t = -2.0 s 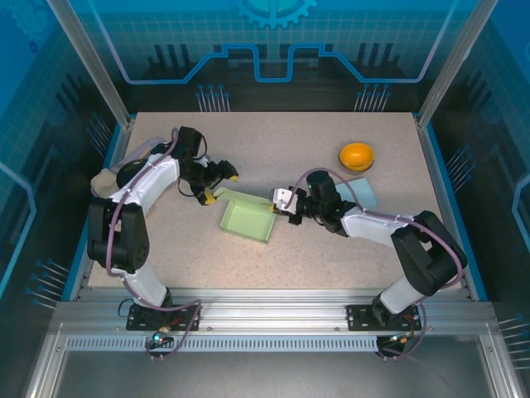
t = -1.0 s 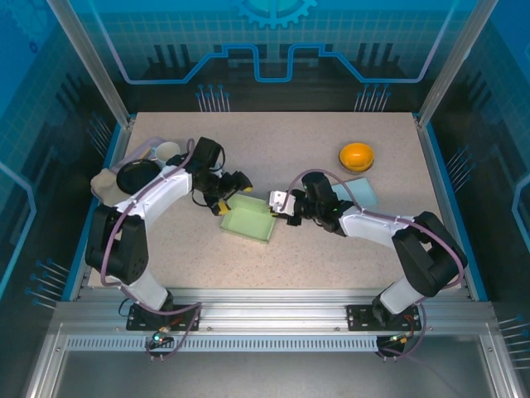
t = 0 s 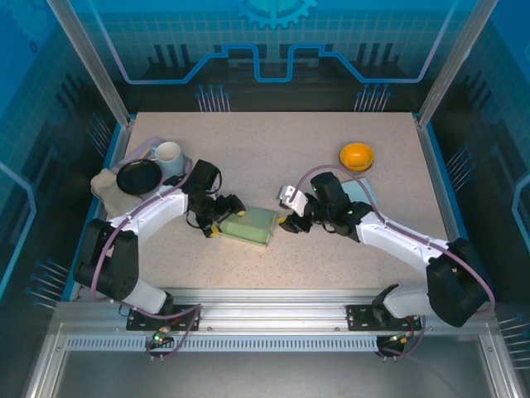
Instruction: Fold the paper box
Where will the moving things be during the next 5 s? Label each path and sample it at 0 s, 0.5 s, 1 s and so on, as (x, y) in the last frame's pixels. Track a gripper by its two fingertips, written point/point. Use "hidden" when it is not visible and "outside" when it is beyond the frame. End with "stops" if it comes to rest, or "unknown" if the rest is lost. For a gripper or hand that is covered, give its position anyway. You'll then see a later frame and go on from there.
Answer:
green paper box: (248, 225) (247, 226) (245, 230) (254, 221) (260, 221) stops
robot's left gripper: (221, 231)/(241, 215) (217, 234)/(238, 219) (215, 243)/(236, 227) (219, 230)/(241, 216) (227, 231)/(250, 216) (231, 240)/(253, 225) (236, 242)/(258, 226) stops
robot's right gripper: (279, 220)/(284, 207) (261, 203)/(274, 197) (268, 225)/(283, 221) (280, 212)/(295, 210) (280, 212)/(295, 209) (279, 212)/(293, 210) (277, 211)/(290, 210) (277, 211)/(290, 210) (284, 214)/(298, 213) (280, 229)/(293, 229) (276, 234)/(286, 235)

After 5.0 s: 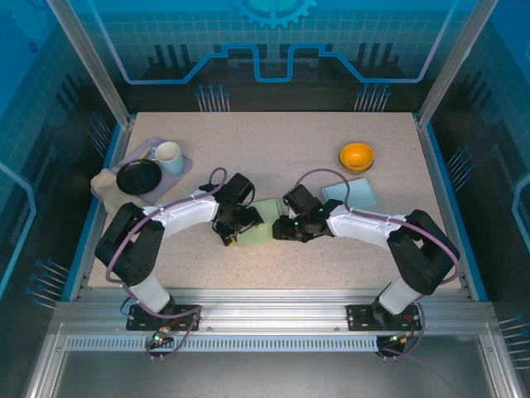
robot's left gripper: (236, 240)/(257, 227) (236, 240)/(257, 227) (236, 240)/(257, 227) (236, 238)/(256, 225) (236, 237)/(256, 224) (236, 237)/(256, 224) (236, 237)/(256, 224) (235, 233)/(254, 219) (235, 239)/(258, 226) (213, 211)/(237, 199) (213, 223)/(238, 211)
robot's right gripper: (276, 234)/(286, 235) (277, 234)/(286, 234) (278, 234)/(285, 234) (278, 232)/(285, 231) (277, 229)/(284, 227) (278, 227)/(285, 225) (283, 224)/(285, 224) (276, 215)/(276, 215) (281, 205)/(282, 205) (287, 205)/(288, 205) (285, 186)/(296, 184)

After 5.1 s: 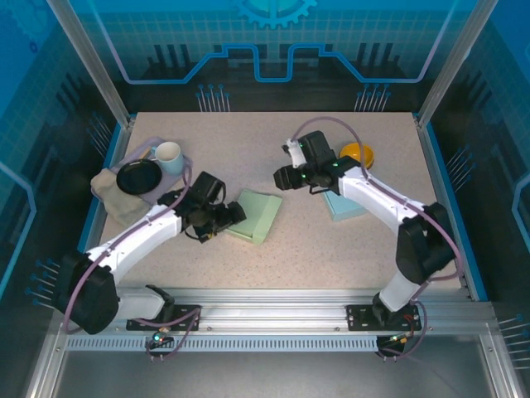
robot's left gripper: (216, 233)/(240, 220) (226, 247)/(248, 231) (224, 222)/(247, 209) (224, 218)/(247, 210) (227, 215)/(251, 205) (228, 233)/(250, 215) (234, 238)/(254, 218) (237, 233)/(256, 214) stops
robot's right gripper: (277, 180)/(289, 176) (264, 206)/(274, 201) (267, 217)/(278, 214) (264, 195)/(275, 192) (273, 207)/(280, 206) (276, 211)/(284, 211) stops

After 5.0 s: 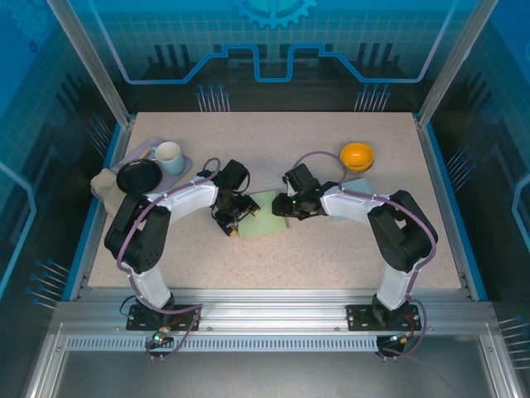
robot's right gripper: (276, 210)/(284, 211) (278, 212)/(286, 212) (282, 222)/(290, 222) (276, 226)/(284, 226) (278, 225)/(284, 224) (278, 224)/(284, 223) (278, 221)/(284, 218) stops

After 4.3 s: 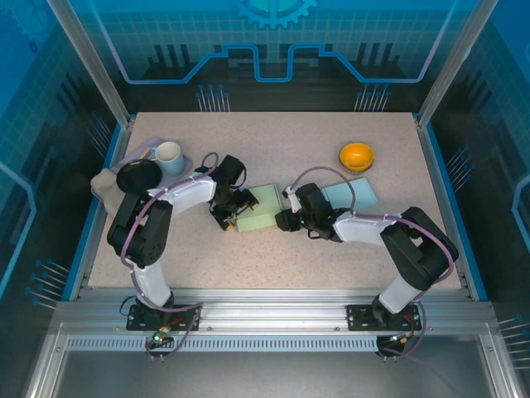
robot's left gripper: (233, 225)/(252, 210) (235, 225)/(252, 210) (235, 224)/(252, 210) (235, 223)/(252, 211) (235, 223)/(252, 211) (235, 222)/(251, 210) (235, 222)/(251, 209) (235, 221)/(251, 209) (241, 222)/(259, 208) (240, 227)/(263, 214) (228, 219)/(257, 212)
robot's right gripper: (279, 218)/(288, 214) (279, 219)/(287, 215) (279, 221)/(287, 218) (278, 223)/(286, 220) (277, 222)/(284, 217) (275, 216)/(283, 211) (278, 213)/(287, 209) (281, 213)/(281, 213) (281, 201)/(281, 201) (275, 195)/(276, 195) (279, 198)/(280, 198)

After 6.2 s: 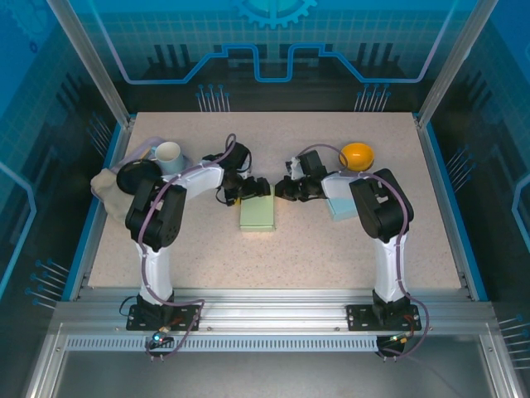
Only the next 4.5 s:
robot's left gripper: (244, 203)/(267, 196) (234, 204)/(258, 195) (242, 226)/(266, 218) (237, 226)/(262, 216) (216, 225)/(239, 211) (236, 236)/(253, 222) (232, 215)/(247, 202) (234, 202)/(250, 191) (226, 196)/(247, 183) (182, 178)/(212, 169)
robot's right gripper: (273, 194)/(274, 194) (285, 200)/(286, 200) (278, 228)/(279, 228) (269, 230)/(270, 231) (271, 201)/(280, 198) (262, 194)/(271, 188) (271, 202)/(279, 197) (273, 209)/(283, 207) (281, 194)/(293, 193) (336, 169)/(365, 169)

